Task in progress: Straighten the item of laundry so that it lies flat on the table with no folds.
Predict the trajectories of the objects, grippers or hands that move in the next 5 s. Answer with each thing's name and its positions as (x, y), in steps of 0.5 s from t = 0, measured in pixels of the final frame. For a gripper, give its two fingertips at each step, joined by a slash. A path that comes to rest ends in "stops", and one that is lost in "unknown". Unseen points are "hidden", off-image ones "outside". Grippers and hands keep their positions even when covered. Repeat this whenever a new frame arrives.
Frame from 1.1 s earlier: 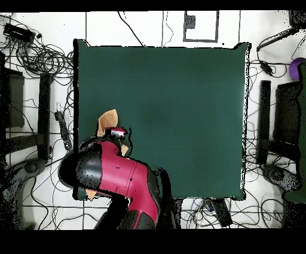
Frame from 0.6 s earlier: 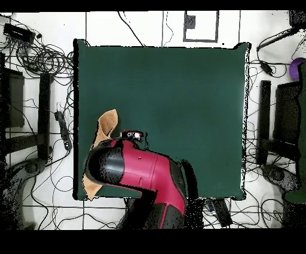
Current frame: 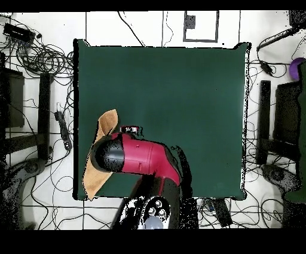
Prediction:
tan cloth: (104, 155) (104, 155) (104, 155) (104, 155) (104, 155) (102, 155) (99, 154) (99, 154) (98, 154) (90, 154) (80, 153)
gripper: (139, 131)/(139, 142) (128, 136)/(129, 146) (126, 138)/(128, 147) (129, 139)/(130, 147) (126, 141)/(127, 150) (122, 147)/(123, 156) (115, 151)/(117, 161) (115, 153)/(116, 162) (109, 157)/(109, 157) (90, 160)/(90, 160) (65, 168)/(65, 168)

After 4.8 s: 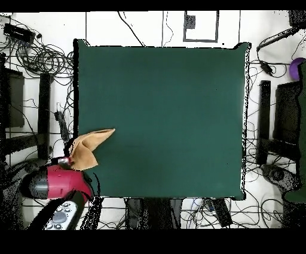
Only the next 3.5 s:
gripper: (73, 165)/(73, 165) (65, 162)/(66, 167) (99, 137)/(101, 145) (123, 133)/(126, 142) (112, 138)/(115, 146) (114, 135)/(119, 144) (140, 137)/(148, 145) (132, 150)/(141, 156)

